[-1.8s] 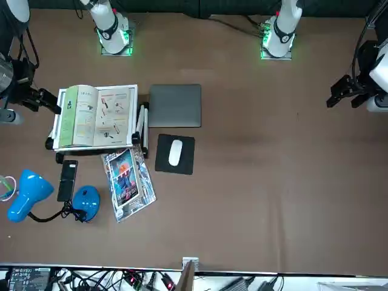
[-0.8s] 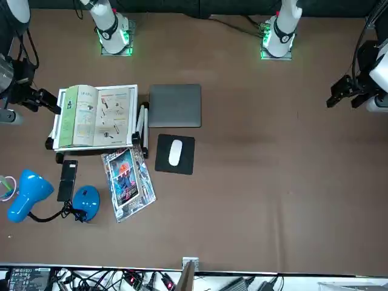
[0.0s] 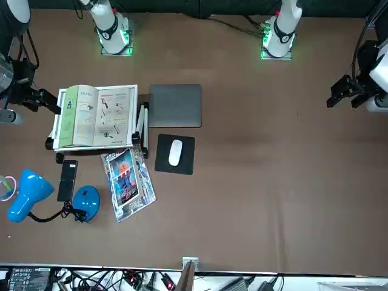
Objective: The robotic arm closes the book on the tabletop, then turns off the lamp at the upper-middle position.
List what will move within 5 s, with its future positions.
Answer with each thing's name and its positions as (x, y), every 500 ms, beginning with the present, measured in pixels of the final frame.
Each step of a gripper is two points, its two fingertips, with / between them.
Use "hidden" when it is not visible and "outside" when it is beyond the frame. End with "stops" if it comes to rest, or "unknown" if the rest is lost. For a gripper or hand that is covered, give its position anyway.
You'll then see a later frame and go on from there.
left gripper: (61, 109)/(59, 113) (61, 109)/(59, 113) (61, 109)/(59, 113) (58, 108)/(56, 112) (48, 102)/(47, 107) (42, 99)/(40, 104) (42, 97)/(41, 102) (47, 101)/(46, 105) (54, 107)/(52, 112) (59, 110)/(57, 116) (63, 113)/(61, 120)

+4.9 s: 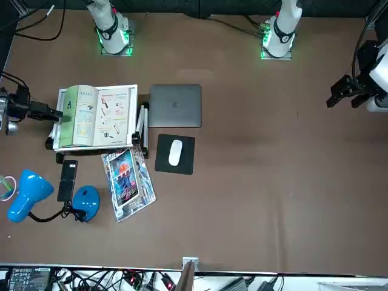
colourful paperback book: (95, 116) (95, 116) (95, 116) (95, 116) (95, 116) (94, 115) (93, 114) (92, 113) (95, 112) (101, 112) (109, 113)
left gripper: (63, 113)/(61, 119) (65, 116)/(63, 122) (67, 116)/(64, 123) (68, 117)/(66, 122) (69, 116)/(68, 120) (68, 114)/(67, 119) (66, 112)/(66, 116) (68, 110)/(67, 114) (74, 110)/(73, 114) (85, 109)/(85, 113) (101, 112)/(101, 117)

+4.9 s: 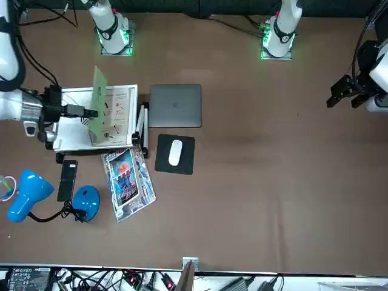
left gripper: (98, 112)/(98, 116) (114, 115)/(113, 120) (121, 114)/(120, 118) (122, 113)/(121, 118) (122, 118)/(122, 122) (125, 123)/(124, 127) (125, 123)/(125, 128) (124, 123)/(123, 128) (120, 123)/(118, 129) (113, 126)/(111, 131) (107, 128)/(105, 133)

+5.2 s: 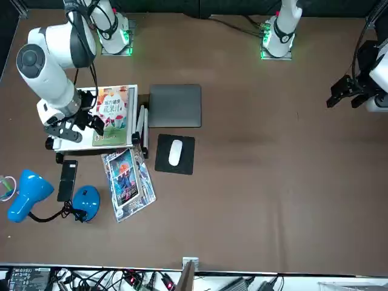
left gripper: (104, 130)/(101, 135) (101, 139)/(99, 143) (99, 149)/(96, 152) (100, 158)/(97, 161) (102, 166)/(99, 169) (101, 172)/(98, 174) (101, 176)/(98, 179) (98, 182)/(95, 185) (97, 188)/(94, 190) (97, 190)/(94, 192) (97, 192)/(94, 194)

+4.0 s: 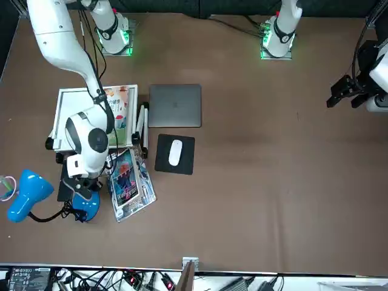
left gripper: (97, 188)/(94, 190) (97, 190)/(94, 192) (97, 192)/(94, 194) (96, 193)/(93, 196) (97, 194)/(94, 197) (98, 195)/(95, 197) (96, 196)/(93, 198) (95, 197)/(92, 199) (95, 196)/(92, 198) stops

